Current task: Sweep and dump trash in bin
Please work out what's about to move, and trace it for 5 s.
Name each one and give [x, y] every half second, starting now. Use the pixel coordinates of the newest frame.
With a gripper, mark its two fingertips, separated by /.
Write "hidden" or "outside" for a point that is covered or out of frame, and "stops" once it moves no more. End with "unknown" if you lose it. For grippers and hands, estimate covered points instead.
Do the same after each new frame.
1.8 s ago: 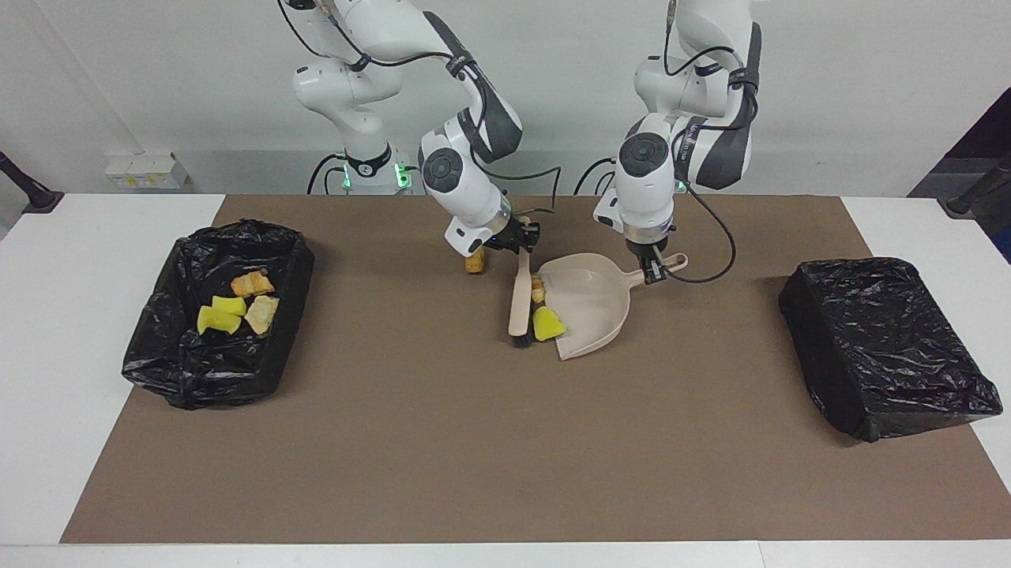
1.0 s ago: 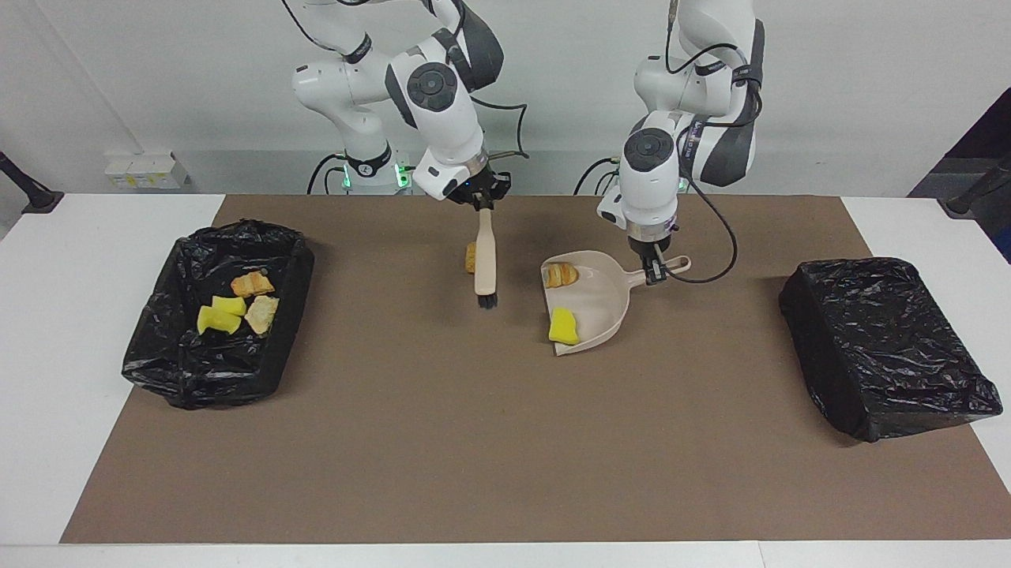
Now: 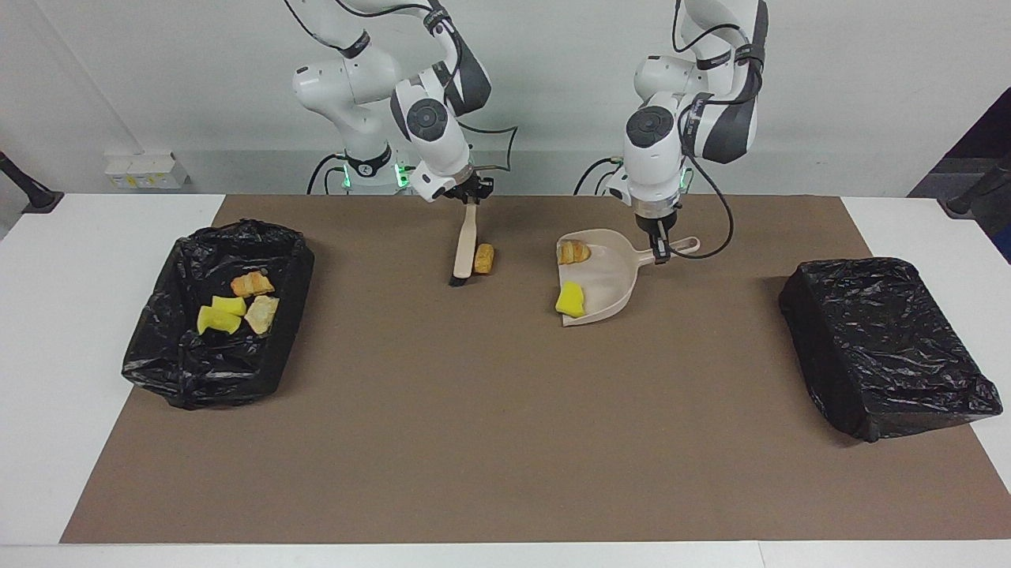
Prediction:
beige hand brush: [464, 245] [498, 260] [544, 268] [554, 259] [519, 243] [504, 245] [522, 258] [546, 259] [553, 253] [517, 241] [507, 243]
beige dustpan: [603, 273] [597, 276] [597, 276] [597, 276] [601, 285] [601, 288] [600, 286] [602, 286] [605, 289] [641, 289] [732, 284]
yellow sponge piece: [570, 300] [563, 301] [576, 303] [582, 305] [590, 318] [592, 321] [591, 319] [592, 320] [596, 324] [635, 323] [733, 320]
small striped croissant: [573, 251] [569, 254] [573, 253] [575, 251] [567, 264] [563, 267] [564, 263] [574, 264] [582, 267] [614, 265] [696, 258]
golden brown bread roll: [483, 259] [517, 271] [573, 277] [584, 280] [557, 283] [548, 286] [549, 284] [566, 285] [577, 289] [612, 287] [700, 281]
robot's left gripper: [657, 251]/[660, 263] [652, 255]/[654, 267] [652, 255]/[654, 267] [652, 255]/[654, 267] [657, 264]/[660, 275] [658, 264]/[661, 276] [654, 266]/[658, 278] [655, 267]/[659, 278] [660, 269]/[664, 281] [689, 271]/[694, 283] [796, 257]/[804, 269]
robot's right gripper: [468, 203]/[478, 203] [503, 221]/[513, 220] [551, 227]/[561, 226] [564, 218]/[574, 217] [503, 198]/[514, 197] [480, 204]/[491, 203] [516, 222]/[526, 221] [543, 224]/[553, 223] [547, 215]/[557, 213] [496, 192]/[507, 191] [496, 204]/[506, 204]

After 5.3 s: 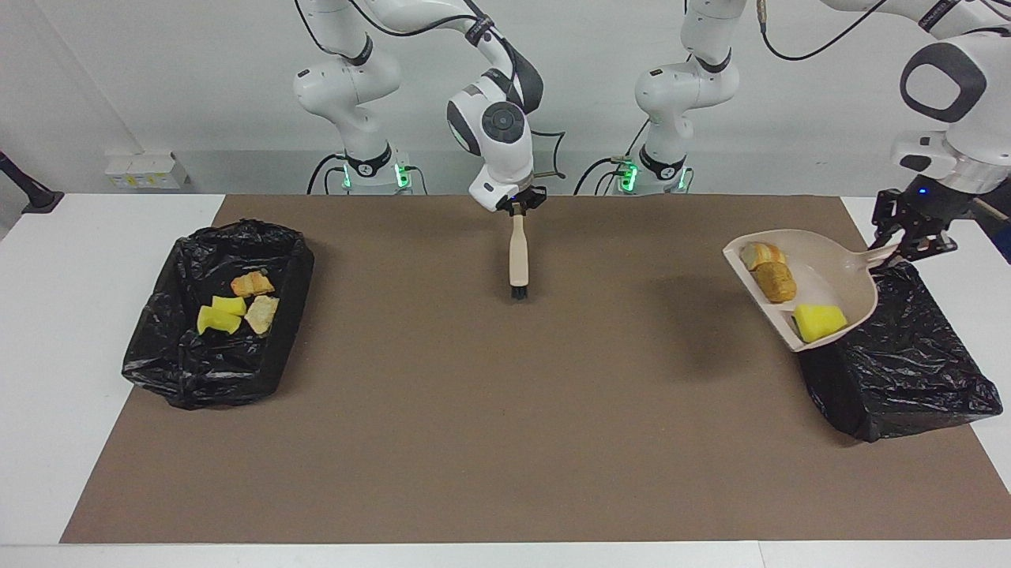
beige dustpan: [809, 282] [903, 290] [924, 304] [942, 310] [958, 301] [973, 287] [956, 279] [854, 307] [733, 326] [625, 352] [560, 384]
yellow sponge piece: [818, 322] [921, 330] [931, 344] [938, 352] [927, 355] [923, 357] [934, 358] stops
small striped croissant: [765, 257] [849, 267] [874, 280] [887, 289] [875, 287] [867, 288] [872, 293] hidden [872, 293] stops
golden brown bread roll: [776, 281] [868, 290] [887, 306] [898, 314] [874, 317] [857, 319] [858, 319] hidden [858, 319] stops
robot's left gripper: [879, 251]/[891, 263] [984, 249]/[999, 261] outside outside outside outside outside [939, 260]/[951, 274] [788, 270]/[801, 282] [644, 278]/[659, 285] [557, 316]/[573, 318]
robot's right gripper: [513, 214]/[523, 214] [515, 216]/[527, 215] [498, 218]/[536, 216] [433, 221]/[475, 225] [354, 216]/[401, 224] [236, 208]/[288, 217] [207, 192]/[263, 198] [214, 188]/[268, 194] stops

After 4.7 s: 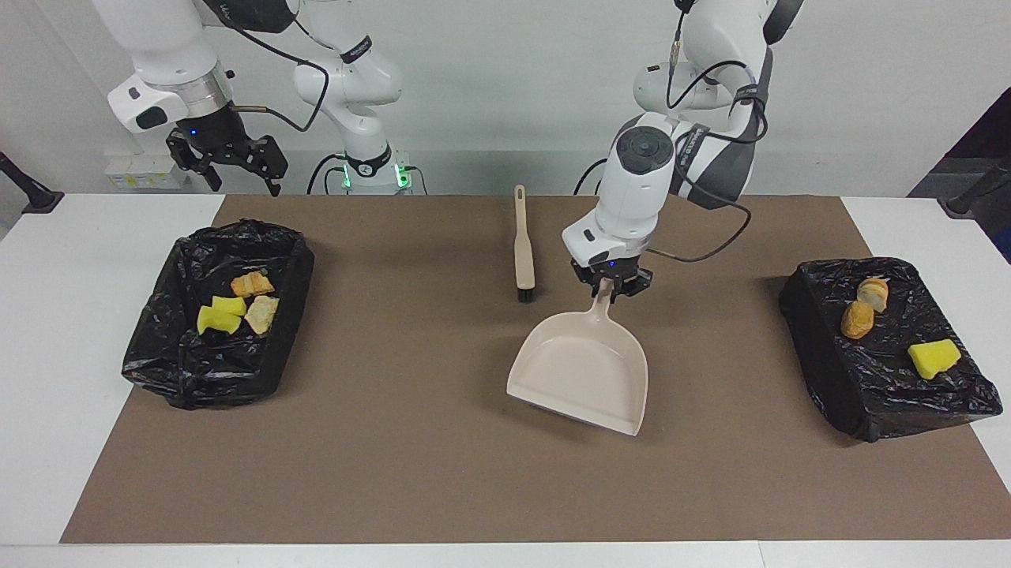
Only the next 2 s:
beige dustpan: [581, 366] [548, 385] [531, 386] stops
robot's left gripper: [594, 297]/[610, 301] [544, 318]/[559, 320] [532, 324]/[547, 326] [552, 315]/[597, 317] [638, 278]/[688, 277]

